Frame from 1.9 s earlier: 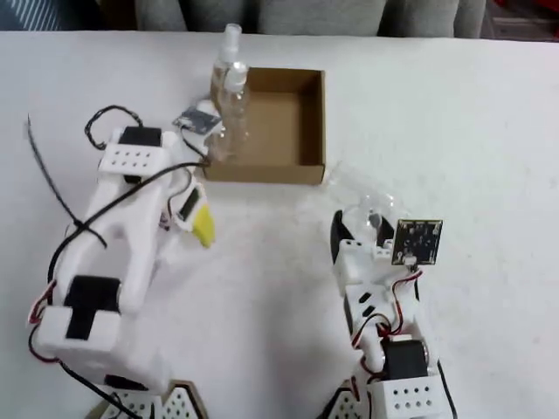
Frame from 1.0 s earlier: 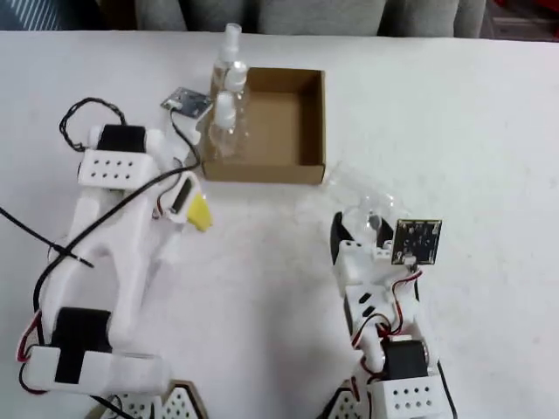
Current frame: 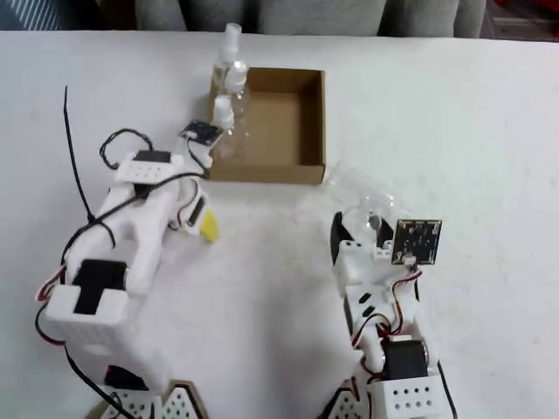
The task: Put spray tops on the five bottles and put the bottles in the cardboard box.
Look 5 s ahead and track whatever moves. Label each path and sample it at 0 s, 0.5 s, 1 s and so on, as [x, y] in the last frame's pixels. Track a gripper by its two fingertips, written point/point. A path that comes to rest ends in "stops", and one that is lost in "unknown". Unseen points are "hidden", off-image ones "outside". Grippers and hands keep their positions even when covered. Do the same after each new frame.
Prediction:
clear plastic bottle: [362, 223] [362, 223] [362, 223] [362, 223] [362, 223] [362, 223] [362, 225] [325, 226] [280, 228] [234, 230] [231, 240]
white spray top: [179, 236] [179, 236] [181, 233] [184, 229] [187, 226] [179, 227] [172, 221] [143, 187] [108, 146] [73, 106] [114, 110]
left gripper: [214, 243]/[177, 235] [216, 238]/[179, 230] [213, 232]/[182, 225] [206, 226]/[186, 221] [200, 222]/[190, 218] [192, 224]/[181, 220] [184, 217]/[173, 213] [159, 179]/[138, 181] [129, 133]/[96, 143] [100, 88]/[54, 105] [137, 95]/[97, 108]
right gripper: [338, 211]/[376, 212] [338, 211]/[376, 212] [338, 211]/[376, 212] [338, 211]/[376, 212] [338, 211]/[376, 212] [338, 211]/[376, 212] [338, 213]/[376, 214] [299, 218]/[334, 211] [249, 225]/[282, 207] [200, 231]/[230, 203] [198, 243]/[226, 216]

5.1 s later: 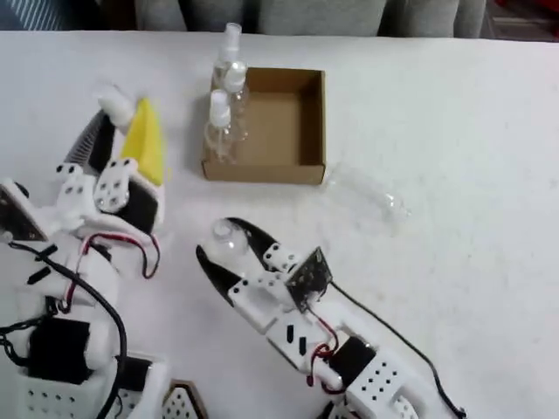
white spray top: [122, 111] [126, 97] [146, 83] [177, 85] [192, 100] [208, 115] [211, 131] [215, 146] [214, 156] [209, 174] [204, 193]
left gripper: [145, 97]/[106, 109] [152, 80]/[109, 92] [171, 69]/[131, 74] [202, 77]/[165, 79] [216, 96]/[181, 97] [231, 114]/[197, 115] [234, 131]/[203, 131] [237, 147]/[206, 147] [236, 156]/[204, 155] [230, 171]/[197, 168] [223, 191]/[192, 186]

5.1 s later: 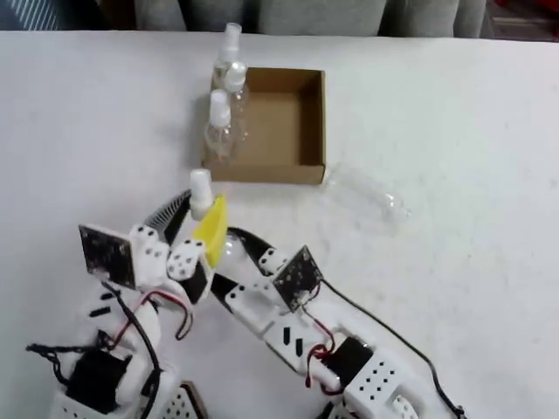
clear plastic bottle: [226, 248] [228, 246] [231, 244] [237, 240] [242, 237] [243, 237] [246, 236] [268, 219] [303, 179] [315, 146] [314, 123]
white spray top: [204, 197] [213, 211] [220, 218] [228, 213] [236, 206] [237, 205] [241, 204] [266, 185] [310, 145] [323, 106] [323, 82]
left gripper: [222, 195]/[191, 189] [232, 208]/[202, 202] [240, 215]/[210, 208] [254, 220]/[212, 208] [267, 226]/[204, 207] [237, 215]/[182, 200] [142, 203]/[133, 204] [117, 215]/[108, 217] [117, 215]/[109, 218] [119, 219]/[110, 221] [119, 220]/[110, 222]
right gripper: [196, 257]/[224, 228] [198, 254]/[226, 226] [201, 250]/[229, 223] [206, 243]/[236, 218] [212, 235]/[242, 213] [212, 235]/[243, 212] [215, 232]/[246, 210] [238, 212]/[273, 195] [276, 168]/[315, 160] [288, 132]/[328, 126] [290, 107]/[328, 102]

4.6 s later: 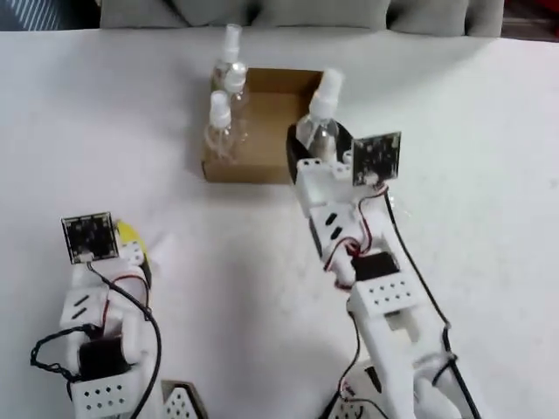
clear plastic bottle: [317, 140] [314, 119] [311, 98] [307, 77] [303, 82] [302, 84] [303, 84] [308, 85] stops
white spray top: [326, 98] [322, 78] [319, 59] [315, 39] [310, 46] [308, 48] [310, 48] [318, 49] [319, 58] [319, 58] [321, 51]
right gripper: [291, 125]/[331, 119] [290, 103]/[328, 97] [289, 81]/[324, 76] [287, 58]/[321, 55] [284, 64]/[316, 60] [283, 65]/[315, 62] [284, 65]/[318, 62] [288, 67]/[328, 63] [288, 70]/[335, 66] [289, 70]/[339, 68] [290, 70]/[341, 69]

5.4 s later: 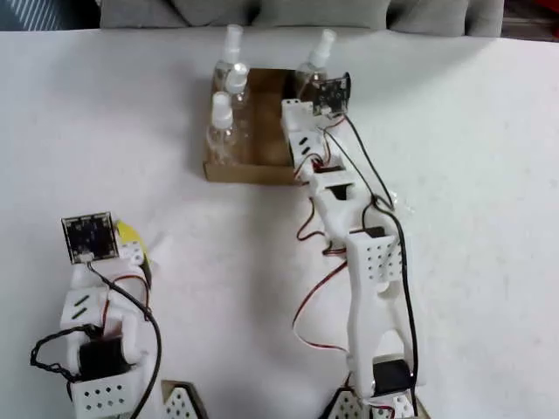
clear plastic bottle: [308, 87] [309, 86] [310, 83] [309, 82] [309, 85] [306, 90] [285, 101] [278, 105] [280, 105] stops
white spray top: [321, 51] [321, 49] [319, 42] [316, 40] [317, 42] [312, 48] [283, 55] [271, 57] stops
right gripper: [290, 70]/[347, 72] [290, 71]/[350, 72] [290, 72]/[351, 72] [289, 77]/[351, 76] [291, 81]/[354, 79] [293, 87]/[356, 86] [292, 91]/[353, 90] [291, 89]/[354, 87] [291, 84]/[356, 80] [295, 98]/[360, 94] [289, 134]/[353, 126]

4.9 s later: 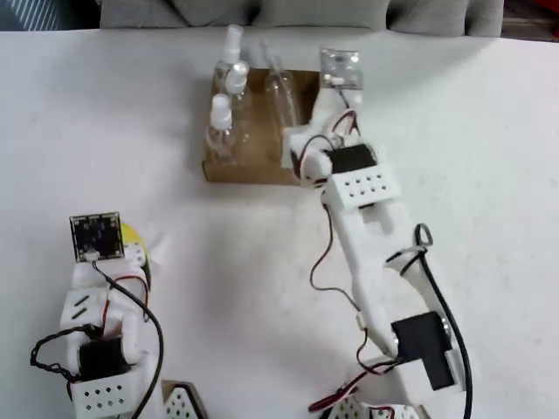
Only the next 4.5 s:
cardboard box: [266, 127] [266, 127] [266, 127] [266, 127] [266, 127] [267, 127] [268, 129] [270, 138] [272, 150] [274, 161]
clear bottle with white sprayer: [229, 72] [229, 72] [229, 72] [229, 72] [229, 72] [230, 73] [231, 75] [234, 84] [237, 95] [240, 106]
clear bottle with white sprayer: [236, 105] [236, 105] [236, 105] [236, 105] [236, 105] [236, 105] [237, 107] [238, 117] [241, 128] [243, 140]
clear bottle with white sprayer: [222, 131] [222, 131] [222, 131] [222, 131] [222, 131] [222, 132] [221, 133] [221, 143] [222, 155] [222, 168]
clear plastic bottle: [283, 104] [283, 104] [283, 104] [283, 104] [283, 104] [284, 106] [285, 108] [288, 117] [291, 127] [293, 138]
white spray top: [270, 57] [270, 57] [270, 57] [270, 57] [270, 57] [271, 57] [274, 59] [279, 67] [283, 77] [287, 87]
right gripper: [295, 127]/[359, 120] [275, 148]/[336, 138] [268, 150]/[326, 140] [267, 162]/[314, 148] [272, 178]/[304, 163] [270, 177]/[301, 168] [268, 175]/[298, 168] [268, 184]/[297, 177] [268, 195]/[297, 188] [267, 207]/[297, 200]

